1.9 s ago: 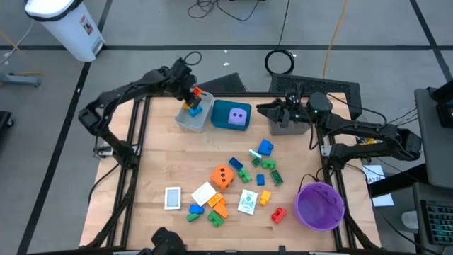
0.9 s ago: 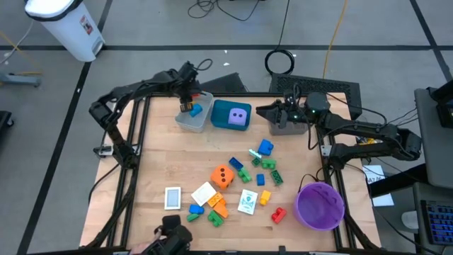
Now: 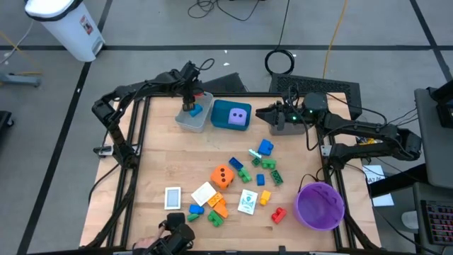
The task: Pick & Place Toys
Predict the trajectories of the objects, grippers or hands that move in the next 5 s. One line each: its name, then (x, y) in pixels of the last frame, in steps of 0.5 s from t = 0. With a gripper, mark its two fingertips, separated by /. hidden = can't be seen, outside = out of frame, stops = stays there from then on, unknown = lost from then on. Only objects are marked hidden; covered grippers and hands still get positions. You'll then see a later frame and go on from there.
robot's left gripper: (192, 90)/(193, 97) (194, 83)/(196, 90) (204, 67)/(206, 74) (200, 105)/(201, 111) (214, 119)/(215, 126) (215, 120)/(215, 127) (215, 120)/(215, 127) (215, 115)/(216, 123) stops
robot's right gripper: (255, 114)/(256, 111) (255, 114)/(256, 111) (255, 113)/(256, 111) (249, 139)/(250, 135) (250, 158)/(252, 154) (238, 148)/(239, 144) (236, 137)/(236, 133) (235, 134)/(237, 127) (251, 140)/(255, 134) (252, 152)/(255, 145) (251, 157)/(254, 151)

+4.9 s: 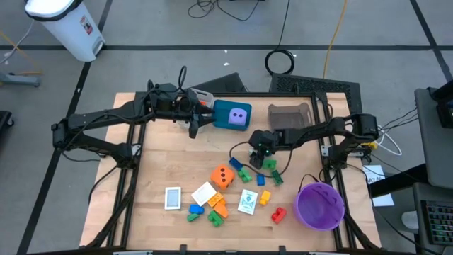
light blue toy block: (254, 154) (254, 153) (248, 131) (243, 114) (241, 115) (240, 116) (237, 112) (219, 100) (198, 97) (190, 96) (190, 99)
robot's left gripper: (215, 112)/(217, 119) (215, 112)/(217, 119) (216, 111)/(218, 117) (234, 115)/(234, 121) (243, 116)/(243, 122) (243, 118)/(243, 120) (240, 116)/(240, 118) (216, 98)/(216, 100) (192, 98)/(193, 99) (186, 102)/(188, 102) (186, 102)/(188, 102)
robot's right gripper: (250, 157)/(254, 150) (251, 154)/(252, 153) (239, 135)/(240, 133) (242, 111)/(243, 109) (242, 112)/(242, 111) (241, 113)/(241, 111) (244, 110)/(244, 106) (252, 104)/(254, 99) (250, 111)/(252, 106) stops

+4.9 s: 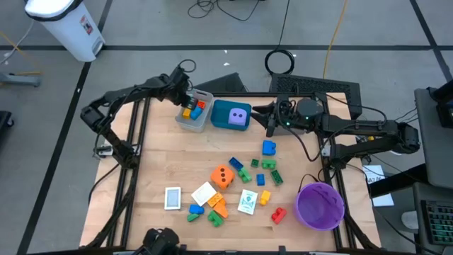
green arch toy block: (268, 164) (268, 164) (268, 164) (268, 164) (268, 164) (268, 164) (266, 164) (264, 163) (258, 159) (248, 141) (243, 130)
robot's left gripper: (186, 102)/(188, 103) (186, 100)/(190, 102) (190, 101)/(195, 103) (211, 101)/(212, 105) (219, 130)/(218, 136) (220, 124)/(220, 130) (220, 124)/(220, 130) (220, 124)/(220, 130) (220, 124)/(220, 130) (224, 120)/(224, 126) (238, 120)/(238, 126)
robot's right gripper: (250, 113)/(252, 108) (250, 114)/(252, 109) (250, 114)/(252, 109) (249, 116)/(252, 111) (258, 155)/(259, 149) (273, 164)/(274, 157) (268, 167)/(268, 160) (267, 164)/(268, 158) (262, 163)/(262, 160) (247, 138)/(248, 135) (245, 129)/(245, 126)

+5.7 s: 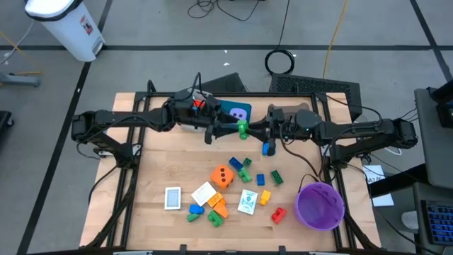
green arch toy block: (243, 130) (241, 130) (239, 131) (238, 132) (238, 131) (238, 130) (235, 121) (232, 112) (207, 105) (195, 108) (195, 112)
robot's left gripper: (240, 123)/(238, 132) (241, 125)/(239, 134) (243, 124)/(241, 133) (243, 126)/(241, 135) (243, 125)/(241, 134) (242, 127)/(240, 133) (242, 125)/(239, 132) (237, 112)/(235, 118) (209, 101)/(211, 107) (191, 108)/(195, 112) (199, 112)/(204, 115)

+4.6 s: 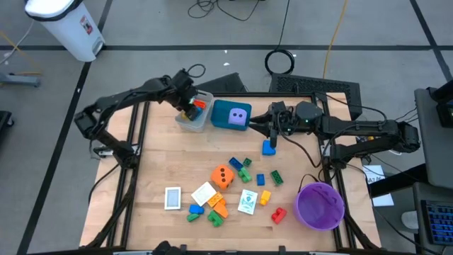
green arch toy block: (193, 109) (195, 113) (198, 116) stops
robot's left gripper: (192, 108)/(196, 112) (199, 111)/(204, 115) (198, 108)/(204, 112) (200, 96)/(208, 101) (187, 74)/(191, 84) (171, 94)/(172, 101) (198, 128)/(199, 133) (198, 169)/(200, 174) (174, 197)/(179, 199) (164, 197)/(170, 197) (155, 197)/(169, 197)
robot's right gripper: (248, 125)/(249, 120) (248, 125)/(249, 120) (249, 125)/(249, 121) (249, 125)/(249, 121) (248, 126)/(249, 122) (246, 135)/(246, 130) (244, 159)/(244, 154) (251, 183)/(249, 177) (253, 187)/(251, 181) (251, 180)/(249, 174) (251, 181)/(250, 175)

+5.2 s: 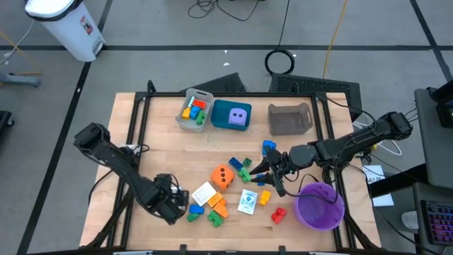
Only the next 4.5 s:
white and grey-blue card box: hidden hidden hidden hidden (180, 196) (180, 196) (180, 196) (180, 193) (189, 176) (213, 142)
robot's left gripper: (160, 197)/(177, 197) (162, 195)/(180, 195) (160, 195)/(177, 194) (164, 193)/(182, 193) (167, 190)/(184, 189) (170, 194)/(187, 190) (172, 194)/(189, 192) (174, 192)/(188, 192) (180, 172)/(193, 170) (218, 133)/(223, 128)
robot's right gripper: (251, 181)/(250, 175) (251, 181)/(250, 175) (252, 182)/(251, 175) (254, 182)/(253, 177) (254, 182)/(253, 177) (254, 182)/(253, 177) (254, 182)/(253, 177) (254, 182)/(253, 177) (254, 179)/(252, 174) (249, 161)/(249, 154)

